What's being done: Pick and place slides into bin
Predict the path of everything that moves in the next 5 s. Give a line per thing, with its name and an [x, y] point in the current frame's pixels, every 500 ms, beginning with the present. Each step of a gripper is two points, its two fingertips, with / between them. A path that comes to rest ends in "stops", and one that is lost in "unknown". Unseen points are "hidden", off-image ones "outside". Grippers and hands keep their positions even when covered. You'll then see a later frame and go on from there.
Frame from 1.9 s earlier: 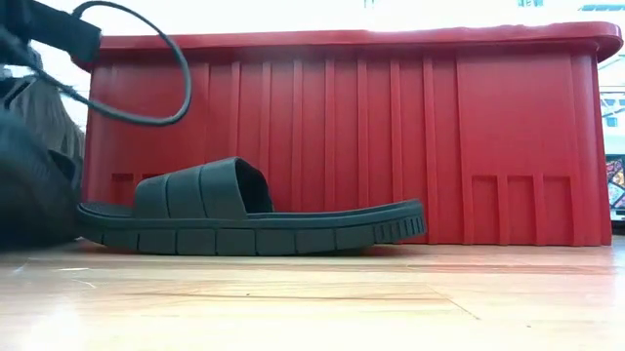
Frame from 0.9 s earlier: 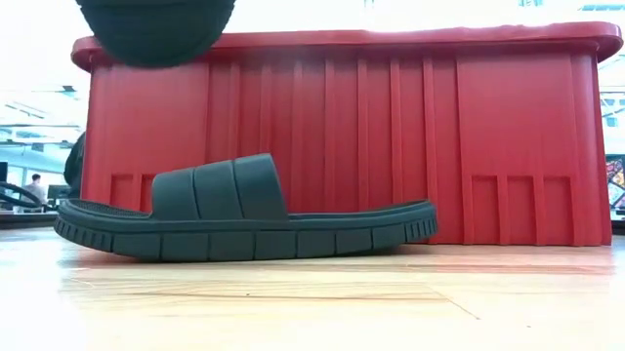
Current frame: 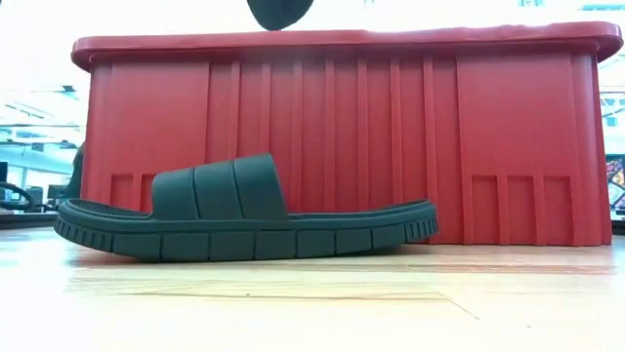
black slide sandal: [279, 5] [274, 29] hidden hidden hidden hidden hidden hidden hidden hidden hidden
left gripper: outside [273, 47]/[285, 47] [280, 130]/[291, 130] [272, 166]/[284, 166] [266, 175]/[280, 175] [261, 175]/[286, 175] [252, 175]/[293, 175] [254, 168]/[295, 168] [255, 131]/[296, 131] [254, 111]/[295, 111] [238, 69]/[278, 69]

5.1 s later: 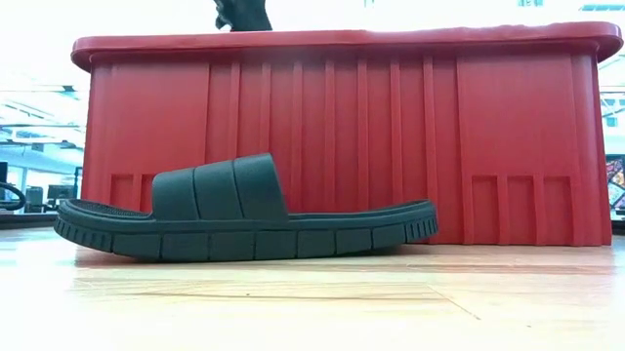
right gripper: outside outside outside outside outside outside outside [520, 72]/[559, 117] [529, 59]/[561, 92] [540, 43]/[563, 61] [551, 27]/[566, 30]

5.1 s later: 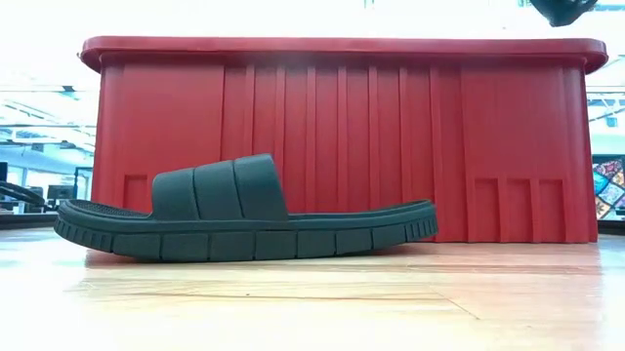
black slide sandal: [242, 218] [242, 218] [242, 218] [242, 218] [242, 218] [246, 218] [264, 218] [314, 90] hidden [430, 1] [442, 22]
right gripper: [553, 23]/[566, 23] [456, 44]/[490, 83] [364, 68]/[395, 115] [274, 94]/[289, 129] [265, 142]/[282, 167] [251, 150]/[271, 173] [240, 171]/[252, 176] outside outside outside outside

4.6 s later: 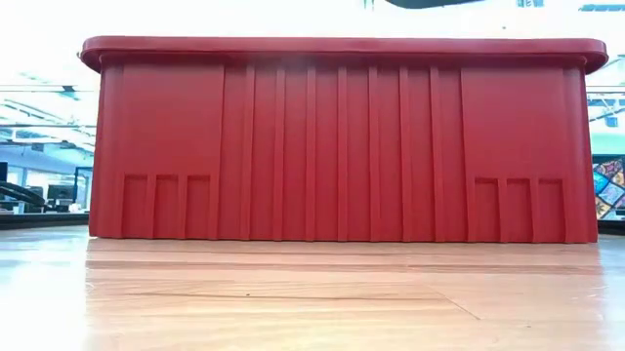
black slide sandal: [430, 1] [445, 27] [460, 53] [469, 68] hidden hidden hidden hidden hidden hidden hidden
right gripper: outside outside outside [426, 100]/[438, 103] [417, 144]/[429, 146] [413, 171]/[424, 173] [407, 185]/[425, 187] [402, 185]/[431, 187] [399, 182]/[436, 184] [400, 164]/[437, 166] [400, 137]/[437, 138]

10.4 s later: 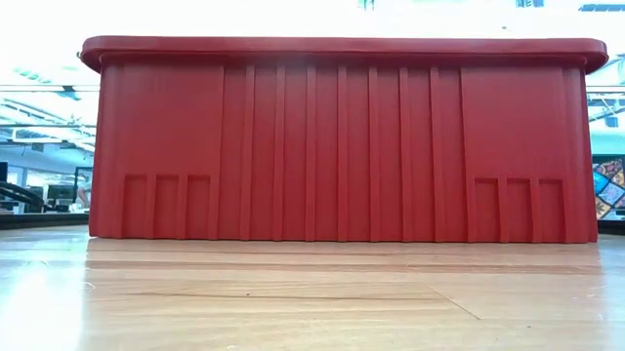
left gripper: outside outside outside [344, 78]/[375, 78] [361, 124]/[392, 124] [356, 162]/[388, 162] [356, 171]/[388, 171] [356, 173]/[388, 173] [356, 175]/[388, 175] [354, 160]/[385, 160] [349, 134]/[381, 134]

